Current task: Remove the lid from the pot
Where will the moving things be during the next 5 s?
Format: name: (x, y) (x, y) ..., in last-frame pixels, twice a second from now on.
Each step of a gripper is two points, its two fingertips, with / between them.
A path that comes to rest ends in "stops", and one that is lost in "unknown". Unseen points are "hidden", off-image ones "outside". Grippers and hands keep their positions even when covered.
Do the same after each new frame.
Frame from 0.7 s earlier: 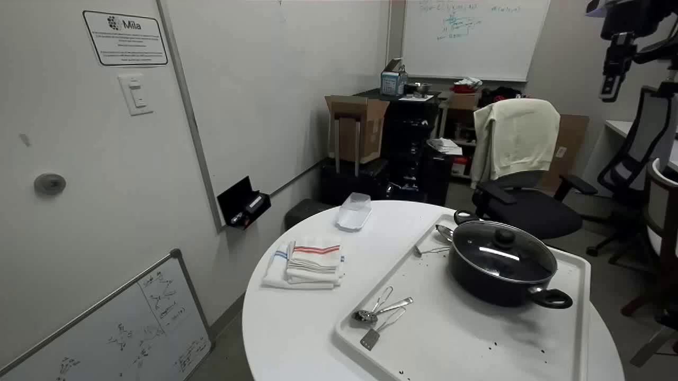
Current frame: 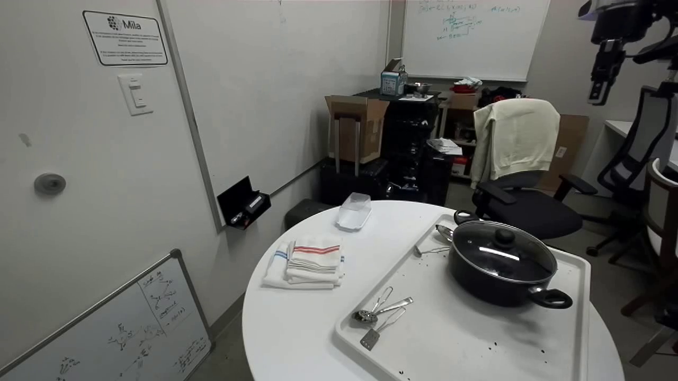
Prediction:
gripper: (599, 106)/(593, 105) (564, 138)/(555, 143) (533, 172)/(520, 181) (518, 201)/(504, 213) (511, 219)/(498, 232) (509, 227)/(496, 241) (509, 229)/(497, 242) (506, 234)/(499, 242) (507, 234)/(500, 241) (508, 225)/(501, 232) (505, 226)/(500, 235)

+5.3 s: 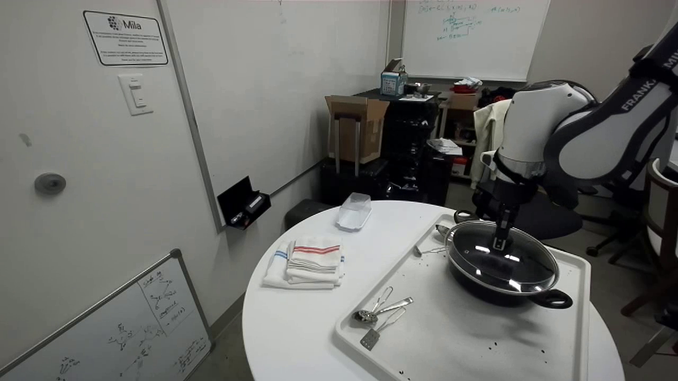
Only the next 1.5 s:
glass pot lid with black knob: (502, 256) (489, 286) (480, 314) (476, 325)
gripper: (500, 236)/(497, 246) (485, 261)/(485, 277) (473, 288)/(476, 307) (467, 301)/(471, 321)

